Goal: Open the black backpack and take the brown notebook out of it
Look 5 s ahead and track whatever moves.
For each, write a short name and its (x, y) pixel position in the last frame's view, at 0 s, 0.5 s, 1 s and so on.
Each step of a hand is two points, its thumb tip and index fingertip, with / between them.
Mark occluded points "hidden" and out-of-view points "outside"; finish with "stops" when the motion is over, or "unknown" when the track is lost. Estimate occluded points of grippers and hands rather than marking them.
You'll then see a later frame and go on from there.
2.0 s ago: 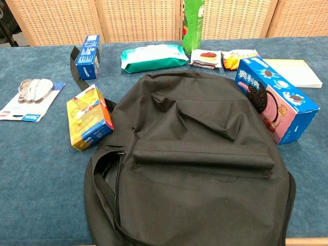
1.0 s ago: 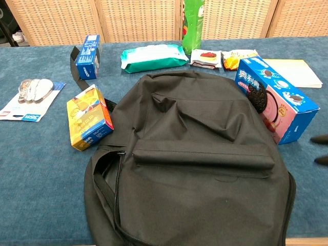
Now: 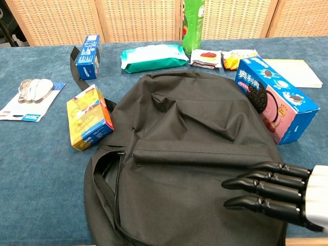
black backpack: (189, 165) (189, 165) (188, 165) (188, 165) (187, 165) (186, 165) (184, 164) (185, 160) (185, 148) (186, 141) (185, 138)
left robot hand: outside outside outside outside outside outside outside outside (0, 149)/(41, 65) (48, 180)/(100, 91) (112, 213)/(171, 129)
right robot hand: (272, 245)/(224, 205) (259, 245)/(218, 203) (245, 245)/(213, 217) (226, 245)/(202, 231) (218, 245)/(207, 235) (210, 215)/(197, 202) (183, 152)/(170, 140) (180, 96)/(171, 83) (186, 63)/(179, 48) (187, 46)/(182, 30) (183, 41)/(179, 22)

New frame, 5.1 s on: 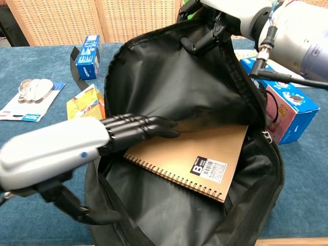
black backpack: (185, 137) (184, 135) (184, 135) (184, 135) (185, 135) (187, 134) (187, 133) (181, 133) (171, 134) (167, 134) (168, 133)
brown spiral notebook: (191, 152) (192, 151) (192, 151) (192, 150) (193, 148) (192, 140) (188, 135) (173, 130) (166, 119) (167, 110) (173, 104)
yellow snack box: (90, 117) (90, 117) (90, 117) (90, 117) (90, 117) (89, 117) (88, 117) (84, 116) (78, 112) (76, 109) (77, 109)
left robot hand: (120, 217)/(179, 134) (158, 215)/(209, 151) (183, 205)/(226, 154) (200, 195)/(237, 154) (206, 189)/(240, 154) (211, 170)/(243, 150) (209, 157)/(239, 146) (197, 139)/(222, 139) (177, 114)/(203, 118) (164, 90)/(192, 99) (160, 65)/(192, 76)
right robot hand: (182, 40)/(178, 22) (183, 33)/(180, 15) (184, 32)/(181, 14) (183, 32)/(181, 14) (181, 31)/(179, 14) (181, 29)/(178, 11) (184, 26)/(181, 8) (192, 26)/(190, 8) (202, 29)/(201, 11) (213, 28)/(212, 11) (220, 26)/(218, 11)

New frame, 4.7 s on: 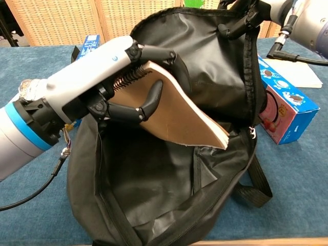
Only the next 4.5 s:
black backpack: (168, 133) (169, 133) (170, 133) (170, 135) (171, 138) (172, 141) (171, 147) (171, 151) (172, 154) (173, 156)
brown spiral notebook: (167, 107) (177, 100) (173, 57) (90, 29) (29, 31) (27, 61) (43, 79) (55, 83) (70, 89) (78, 94)
yellow snack box: (76, 109) (78, 109) (79, 109) (80, 110) stops
left robot hand: (160, 80)/(189, 92) (159, 51)/(195, 63) (136, 0)/(177, 0) outside outside outside outside outside outside outside
right robot hand: (219, 26)/(218, 10) (220, 27)/(218, 11) (221, 27)/(220, 11) (218, 33)/(217, 17) (218, 42)/(215, 27) (216, 51)/(212, 36) (224, 76)/(198, 52) (272, 68)/(238, 40) outside outside

